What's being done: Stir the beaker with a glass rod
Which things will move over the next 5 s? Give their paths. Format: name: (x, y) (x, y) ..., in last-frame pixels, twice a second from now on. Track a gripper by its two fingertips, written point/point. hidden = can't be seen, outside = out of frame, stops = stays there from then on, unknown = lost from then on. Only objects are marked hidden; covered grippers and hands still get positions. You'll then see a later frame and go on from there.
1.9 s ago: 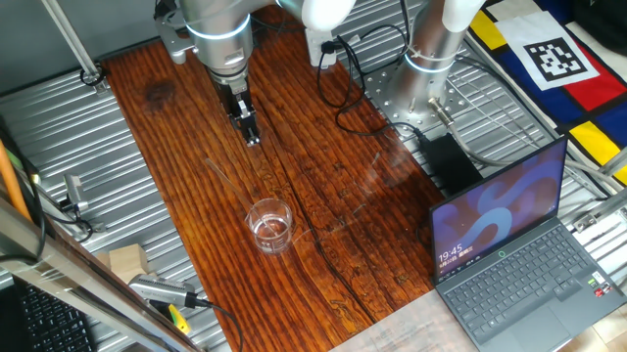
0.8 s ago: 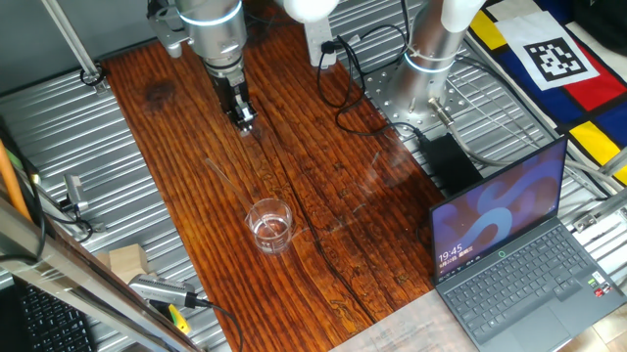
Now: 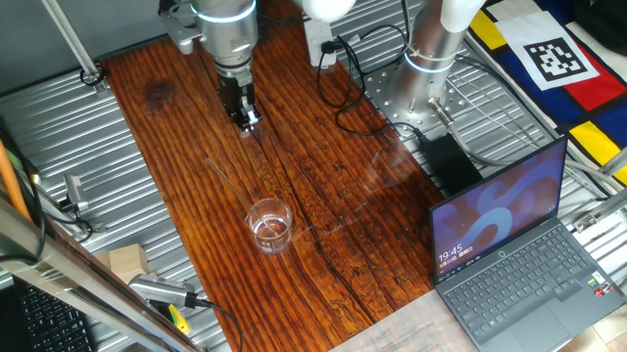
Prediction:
robot gripper: (244, 136)/(256, 129) (243, 138)/(255, 130) (243, 139)/(255, 132) (243, 139)/(254, 132) (227, 132)/(235, 123) (230, 134)/(238, 125) (236, 150)/(245, 141) (242, 167)/(251, 158) (245, 178)/(254, 170) (245, 183)/(253, 176) (243, 186)/(251, 178)

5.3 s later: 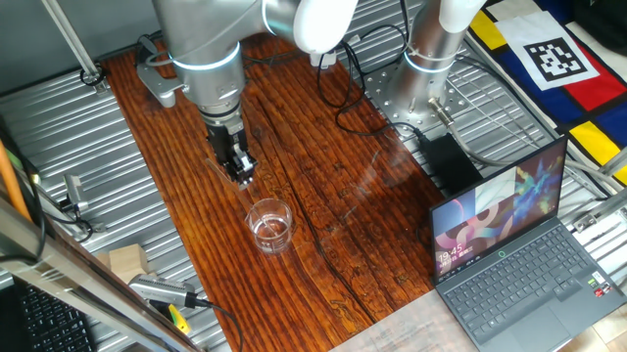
robot gripper: (241, 188)/(250, 180) (240, 189)/(249, 181) (238, 191)/(247, 183) (236, 194)/(245, 186) (235, 194)/(245, 187) (235, 194)/(244, 187) (234, 194)/(243, 187) stops

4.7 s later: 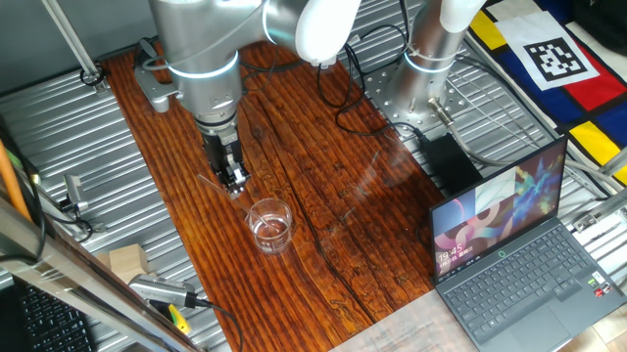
robot gripper: (232, 198)/(241, 191) (233, 199)/(242, 192) (232, 200)/(242, 193) (231, 202)/(240, 195) (229, 203)/(238, 196) (228, 203)/(237, 197) (226, 204)/(235, 199) (225, 205)/(234, 200) stops

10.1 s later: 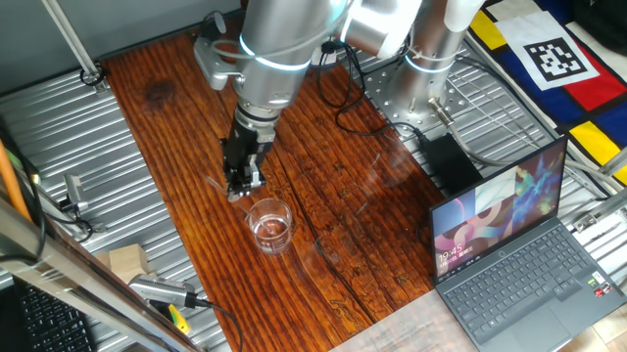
glass stirring rod: (243, 206) (237, 209) (237, 212) (238, 214) (244, 215) (247, 213) (249, 210) (248, 206) (247, 210) (250, 216) (252, 215)
robot gripper: (229, 200)/(239, 198) (224, 203)/(234, 200) (223, 205)/(233, 202) (225, 207)/(235, 204) (231, 207)/(241, 204) (234, 206)/(244, 203) (237, 204)/(247, 201) (236, 199)/(246, 197) (236, 203)/(246, 200) (239, 208)/(249, 205) (241, 207)/(251, 204)

